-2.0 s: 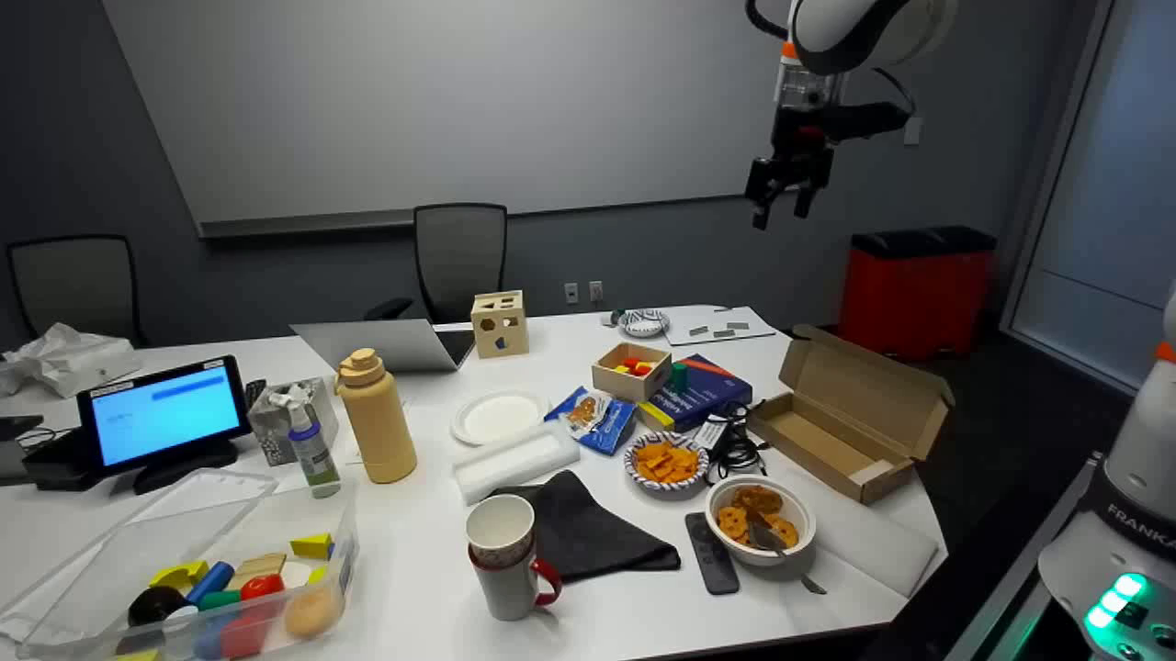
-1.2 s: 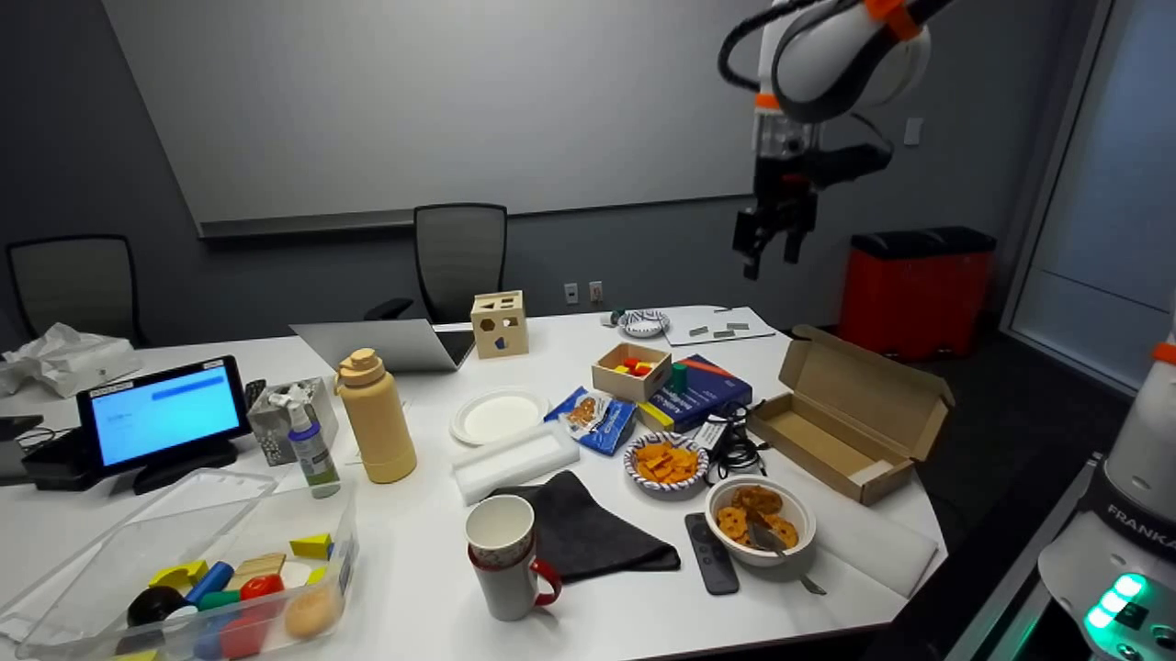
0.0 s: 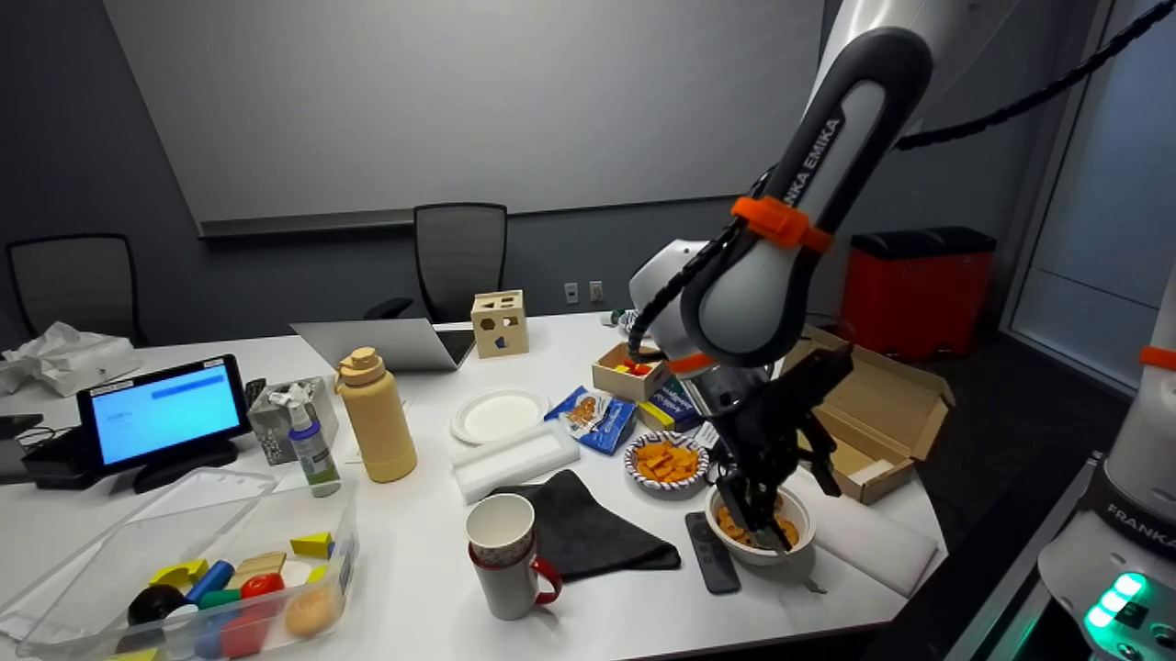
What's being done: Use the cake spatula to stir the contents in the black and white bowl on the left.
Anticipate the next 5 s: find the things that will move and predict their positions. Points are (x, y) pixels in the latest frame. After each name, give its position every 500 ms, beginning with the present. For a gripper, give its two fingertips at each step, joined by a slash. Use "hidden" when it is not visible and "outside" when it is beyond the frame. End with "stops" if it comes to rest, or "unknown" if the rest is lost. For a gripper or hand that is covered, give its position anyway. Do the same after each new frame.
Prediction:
cake spatula: (783, 553) (783, 553) (783, 553) (783, 553) (783, 553) hidden hidden hidden hidden (695, 455) (676, 447)
gripper: (830, 493)/(786, 542) (822, 534)/(778, 589) (818, 545)/(779, 606) (830, 537)/(795, 600) (842, 532)/(809, 596) (849, 550)/(825, 599) (844, 574)/(839, 585) (832, 573)/(831, 575) (788, 539)/(787, 542) (707, 474)/(705, 475) (684, 468)/(682, 469)

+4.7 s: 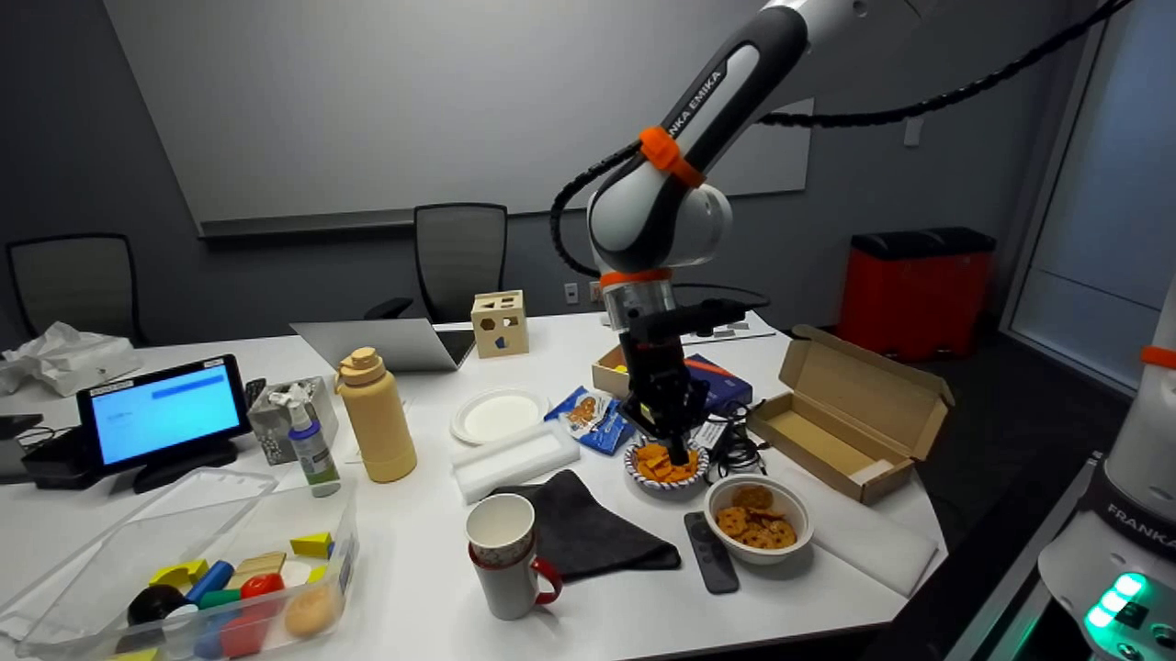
cake spatula: (673, 441) (679, 452) (684, 461) (692, 461) (707, 455) (699, 450) (684, 463) (691, 468) (709, 461) (706, 454) (698, 459)
black and white patterned bowl of crackers: (665, 465) (665, 465) (665, 465) (665, 465) (672, 466) (674, 466) (671, 469) (673, 478) (687, 477) stops
gripper: (684, 462)/(681, 463) (694, 479)/(692, 479) (695, 486)/(693, 486) (702, 484)/(700, 484) (721, 474)/(719, 474) (708, 466)/(706, 466) (693, 483)/(691, 484) (694, 494)/(691, 494) (725, 480)/(723, 480) (719, 467)/(717, 467) (692, 488)/(690, 488)

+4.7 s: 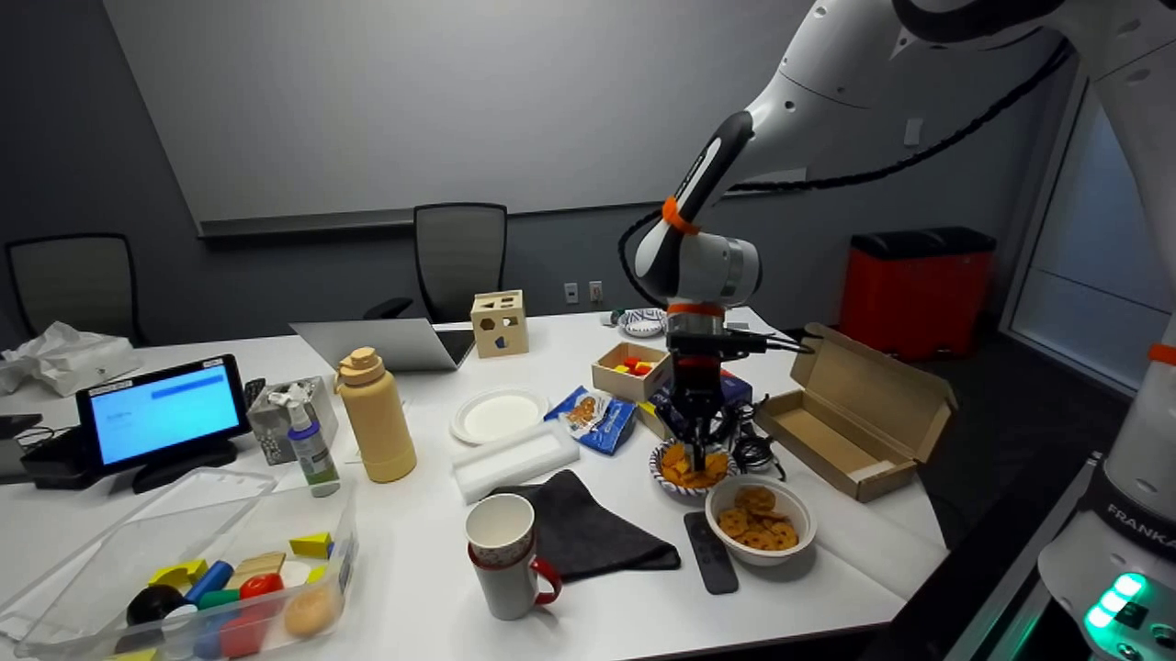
cake spatula: (696, 454) (699, 464) (702, 474) (692, 474) (680, 473) (674, 470) (683, 467) (702, 468) (699, 466) (663, 471) (641, 474)
black and white patterned bowl of crackers: (691, 470) (693, 481) (696, 492) (692, 489) (686, 482) (684, 481) (691, 485) (712, 483) (719, 477) (708, 474) (704, 474)
white bowl of cookies: (761, 521) (770, 526) (780, 530) (784, 533) stops
gripper: (703, 471)/(701, 471) (690, 498)/(687, 498) (707, 495)/(704, 495) (715, 485)/(713, 485) (688, 485)/(686, 485) (673, 494)/(670, 494) (681, 482)/(678, 482) (704, 488)/(702, 487) (700, 485)/(697, 484) (656, 499)/(654, 499) (634, 512)/(632, 511)

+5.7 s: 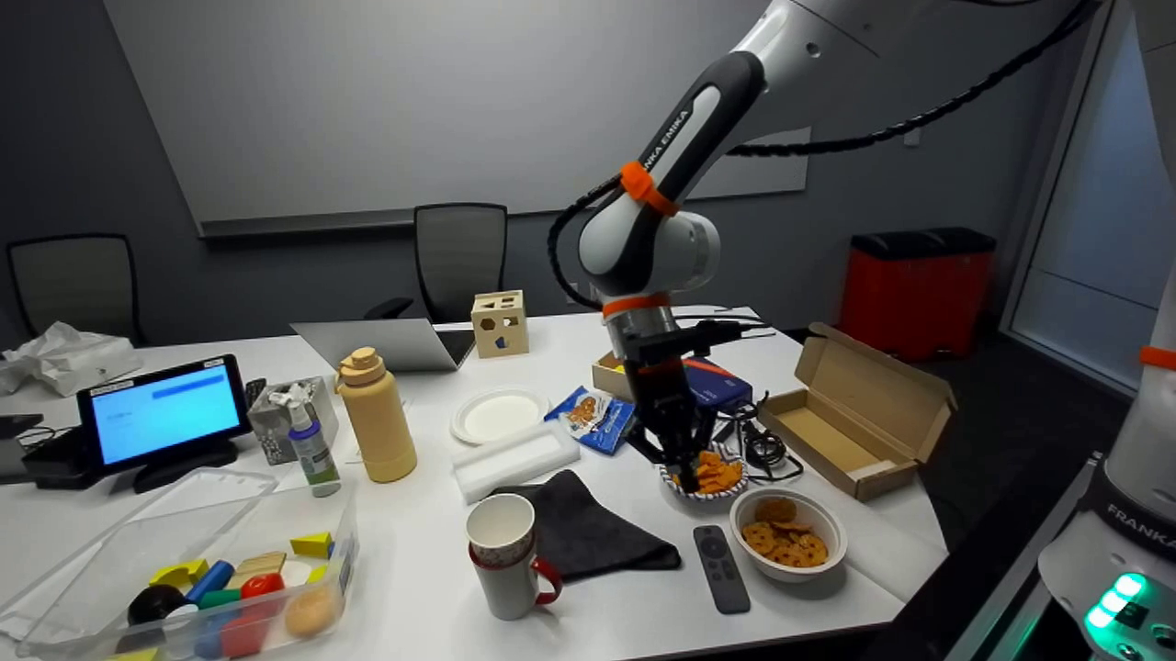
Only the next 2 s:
cake spatula: (678, 466) (748, 454) (767, 461) (764, 468) (759, 474)
gripper: (695, 490)/(693, 491) (783, 474)/(781, 476) (811, 489)/(810, 491) (802, 490)/(801, 492) (793, 488)/(786, 501)

